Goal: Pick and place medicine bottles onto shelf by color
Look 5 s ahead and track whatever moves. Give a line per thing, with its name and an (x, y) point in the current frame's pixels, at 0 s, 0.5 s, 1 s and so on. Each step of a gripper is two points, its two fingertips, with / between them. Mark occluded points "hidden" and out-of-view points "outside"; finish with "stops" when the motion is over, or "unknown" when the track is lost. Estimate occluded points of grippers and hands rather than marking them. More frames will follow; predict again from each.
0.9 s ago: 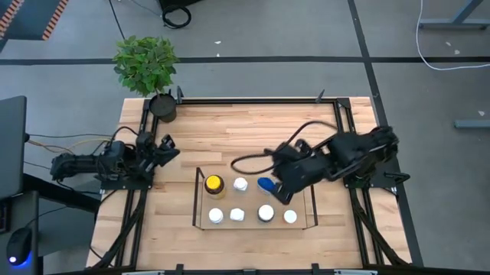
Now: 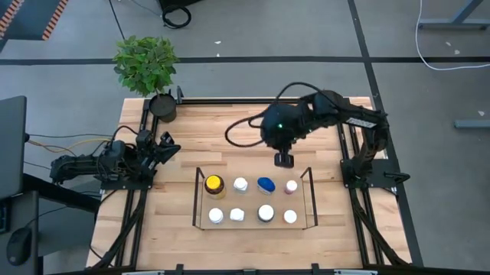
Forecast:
robot's right gripper: (268, 147)/(268, 145) (288, 141)/(288, 139) (310, 148)/(310, 147) (306, 152)/(306, 151) (301, 154)/(301, 153) (301, 155)/(301, 155) (301, 155)/(301, 155) (309, 145)/(309, 144) (342, 128)/(342, 128) stops

